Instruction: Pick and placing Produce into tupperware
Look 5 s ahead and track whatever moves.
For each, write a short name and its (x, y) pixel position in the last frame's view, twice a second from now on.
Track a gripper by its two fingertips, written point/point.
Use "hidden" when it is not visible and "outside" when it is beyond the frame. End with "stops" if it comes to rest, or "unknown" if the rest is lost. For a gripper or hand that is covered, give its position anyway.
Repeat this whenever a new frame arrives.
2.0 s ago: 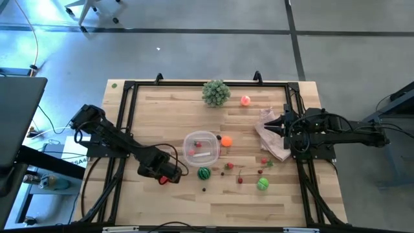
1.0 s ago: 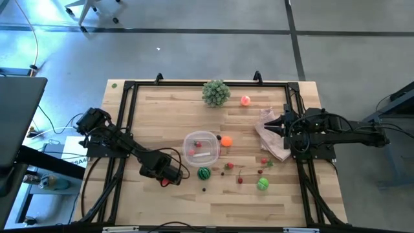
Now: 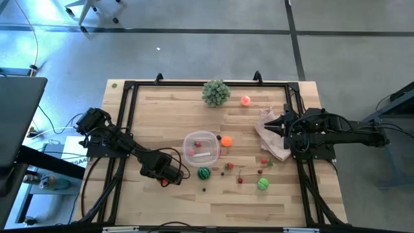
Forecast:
robot's left gripper: (161, 177)/(171, 180) (161, 176)/(171, 179) (161, 176)/(173, 179) (162, 176)/(174, 180) (164, 175)/(174, 183) (164, 172)/(171, 184) (165, 169)/(170, 182) (164, 168)/(170, 180) (162, 168)/(169, 179) (160, 168)/(168, 179) (158, 171)/(167, 181)

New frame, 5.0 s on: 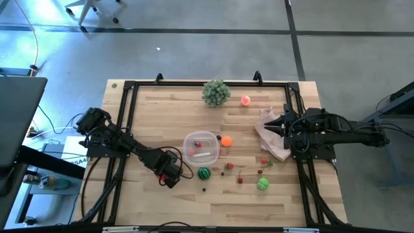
red apple: (165, 177) (165, 177) (165, 177) (165, 177) hidden (178, 154) (194, 149) (199, 150) (199, 152) (197, 155) (197, 157)
robot's left gripper: (158, 171)/(167, 181) (158, 172)/(166, 182) (158, 173)/(166, 181) (158, 173)/(166, 181) (159, 173)/(166, 180) (175, 150)/(184, 158) (195, 142)/(202, 150) (201, 146)/(207, 155) stops

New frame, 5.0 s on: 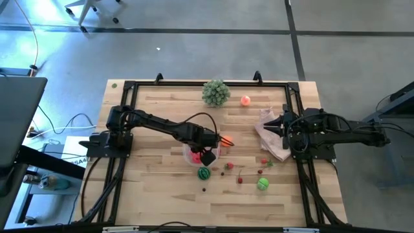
robot's left gripper: (199, 147)/(206, 157) (198, 144)/(208, 151) (198, 166)/(211, 169) (198, 173)/(212, 177) (200, 178)/(214, 179) (200, 177)/(213, 175) (199, 176)/(212, 174) (199, 174)/(212, 173) (198, 175)/(212, 174) stops

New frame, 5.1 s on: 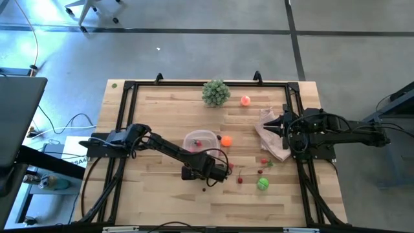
robot's left gripper: (198, 176)/(210, 175) (198, 175)/(209, 175) (197, 175)/(208, 174) (197, 175)/(208, 174) (197, 174)/(208, 174) (197, 173)/(208, 173) (197, 173)/(208, 173) (197, 173)/(208, 172) (197, 172)/(209, 172) (196, 169)/(208, 169) (196, 150)/(209, 151)

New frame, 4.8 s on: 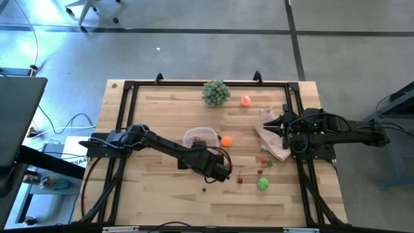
robot's left gripper: (195, 159)/(207, 159) (197, 138)/(209, 140) (196, 135)/(205, 140) (191, 146)/(196, 156) (176, 142)/(181, 154) (160, 152)/(165, 163) (159, 155)/(164, 166) (180, 180)/(180, 193) (187, 176)/(188, 188) (195, 186)/(193, 195) (197, 185)/(196, 189)

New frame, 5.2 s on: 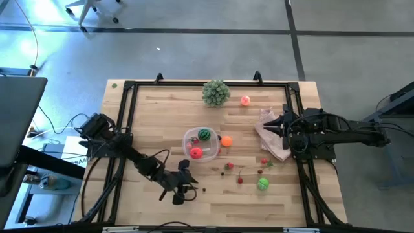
robot's left gripper: (198, 185)/(197, 189) (202, 188)/(201, 193) (202, 188)/(201, 194) (207, 185)/(205, 195) (205, 187)/(204, 195) (203, 188)/(203, 194) (202, 189)/(202, 195) (202, 189)/(201, 194) (202, 190)/(201, 193) (202, 190)/(201, 193) (198, 189)/(198, 192)

